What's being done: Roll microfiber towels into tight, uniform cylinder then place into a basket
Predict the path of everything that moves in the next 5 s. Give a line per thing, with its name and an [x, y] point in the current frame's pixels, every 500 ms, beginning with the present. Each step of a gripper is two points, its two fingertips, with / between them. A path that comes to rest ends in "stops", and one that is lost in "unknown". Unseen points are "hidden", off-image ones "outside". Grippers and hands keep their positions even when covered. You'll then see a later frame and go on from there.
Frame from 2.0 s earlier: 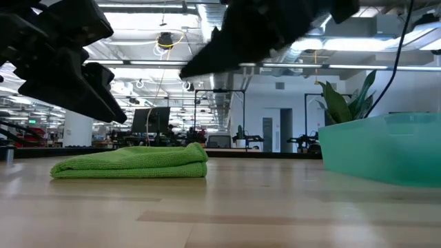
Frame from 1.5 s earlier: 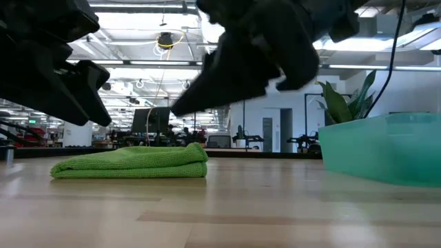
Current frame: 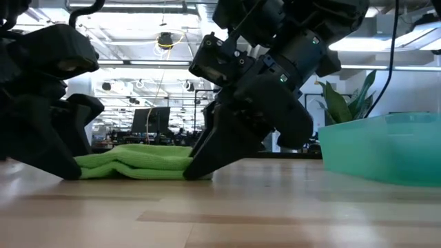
green microfiber towel: [136, 163] [128, 137] [129, 142] [141, 155] [160, 155] [174, 154] [177, 157] [179, 161] [182, 166] [186, 164] [189, 163]
left gripper: [76, 178]/[91, 163] [36, 120]/[81, 108] [43, 126]/[74, 118] [71, 146]/[80, 141] [85, 152]/[91, 148] [105, 132]/[111, 130] [127, 111]/[132, 110] [133, 136]/[140, 134] [140, 161]/[147, 158] [143, 160]/[150, 157] [146, 159]/[152, 157]
right gripper: [188, 178]/[189, 162] [200, 128]/[205, 120] [199, 124]/[205, 120] [202, 144]/[207, 140] [223, 158]/[226, 153] [239, 164]/[240, 160] [239, 163]/[241, 159] [240, 162]/[242, 159] [241, 161]/[243, 158] [263, 167]/[262, 163] [274, 158]/[272, 154]

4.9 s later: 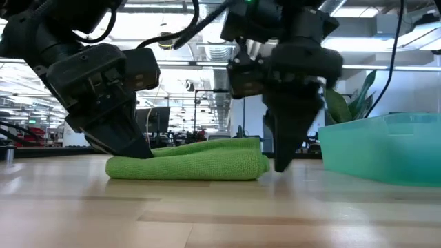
green microfiber towel: [189, 163] [189, 163] [189, 163] [187, 165] [187, 164] [185, 162] [183, 161] [184, 161] [185, 163] [174, 156] [164, 149]
left gripper: [146, 159]/[152, 157] [146, 159]/[152, 157] [146, 159]/[152, 157] [146, 159]/[152, 157] [144, 164]/[154, 161] [119, 148]/[139, 146] [115, 142]/[136, 134] [125, 159]/[143, 142] [127, 178]/[146, 157] [106, 159]/[123, 144] [84, 139]/[100, 132]
right gripper: [280, 171]/[278, 167] [249, 105]/[246, 102] [247, 149]/[240, 137] [252, 179]/[246, 160] [244, 174]/[245, 162] [242, 172]/[244, 162] [242, 172]/[244, 162] [242, 172]/[244, 162] [242, 172]/[244, 162] [246, 154]/[240, 143] [251, 137]/[237, 125]

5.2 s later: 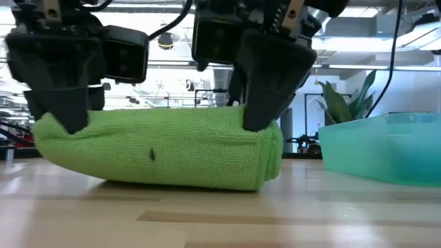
green microfiber towel: [160, 147] [158, 158] [156, 169] [153, 161] [153, 160] [157, 165] [157, 161] [157, 163] [157, 167] [157, 168] [159, 163]
left gripper: [76, 132]/[91, 127] [75, 146]/[91, 141] [74, 160]/[91, 154] [28, 166]/[47, 169] [65, 73]/[77, 90] [62, 130]/[89, 143] [95, 134]/[108, 138] [102, 141]/[112, 142] [100, 154]/[111, 154] [99, 163]/[111, 161] [104, 162]/[113, 159]
right gripper: [253, 130]/[236, 117] [244, 151]/[237, 140] [235, 172]/[238, 163] [237, 173]/[240, 164] [238, 173]/[240, 164] [238, 173]/[240, 164] [238, 173]/[240, 164] [233, 170]/[237, 163] [227, 167]/[233, 161] [224, 150]/[232, 147] [219, 99]/[226, 96]

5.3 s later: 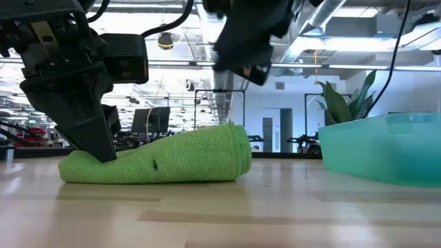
green microfiber towel: [160, 161] [164, 161] [168, 162] [171, 163] [174, 163] [175, 158] [176, 159] [174, 162] [171, 162] [166, 160] [161, 159]
left gripper: [107, 162]/[114, 158] [115, 162]/[120, 158] [123, 162]/[126, 157] [128, 161]/[130, 156] [121, 155]/[129, 153] [148, 136]/[155, 134] [169, 146]/[174, 142] [168, 160]/[173, 156] [163, 162]/[169, 157] [157, 164]/[164, 157] [150, 165]/[160, 156]
right gripper: [216, 69]/[222, 65] [220, 103]/[222, 99] [223, 138]/[222, 132] [226, 165]/[223, 159] [228, 166]/[224, 159] [230, 167]/[225, 160] [230, 167]/[224, 160] [228, 167]/[222, 160] [236, 145]/[232, 140] [240, 119]/[236, 115] [224, 108]/[220, 104]

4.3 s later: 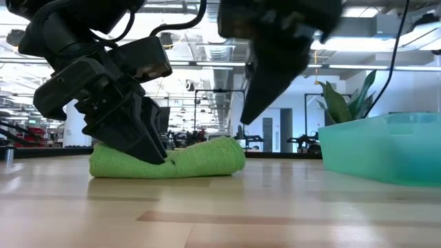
left gripper: [159, 163]/[165, 157] [153, 165]/[161, 157] [149, 165]/[159, 156] [149, 165]/[159, 156] [149, 165]/[160, 156] [142, 161]/[153, 153] [123, 149]/[136, 146] [111, 108]/[127, 104] [93, 144]/[120, 135] [101, 172]/[122, 152] [45, 161]/[76, 152]
right gripper: [246, 123]/[243, 120] [230, 113]/[227, 109] [220, 115]/[214, 109] [219, 137]/[207, 126] [223, 160]/[211, 144] [222, 173]/[214, 157] [214, 169]/[214, 159] [214, 169]/[214, 159] [214, 169]/[214, 159] [222, 170]/[219, 158] [259, 172]/[237, 152]

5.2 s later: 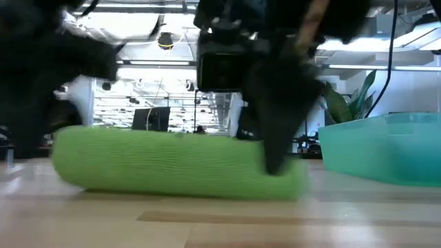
green microfiber towel: [178, 164] [170, 161] [168, 161] [167, 161] [167, 161] [167, 161] [177, 162] [183, 165] [170, 169] [157, 173] [152, 176]
left gripper: [22, 157]/[58, 152] [55, 165]/[70, 154] [86, 121]/[96, 113] [116, 76]/[122, 72] [121, 79]/[131, 78] [115, 107]/[138, 107] [119, 151]/[137, 144] [125, 164]/[137, 154] [109, 157]/[122, 151] [93, 151]/[107, 148] [87, 150]/[103, 148]
right gripper: [274, 172]/[245, 150] [252, 165]/[245, 152] [246, 163]/[242, 152] [240, 162]/[239, 152] [237, 161]/[238, 151] [236, 160]/[237, 151] [233, 160]/[235, 151] [230, 160]/[234, 152] [235, 163]/[237, 155] [239, 166]/[241, 159] [240, 167]/[243, 160]

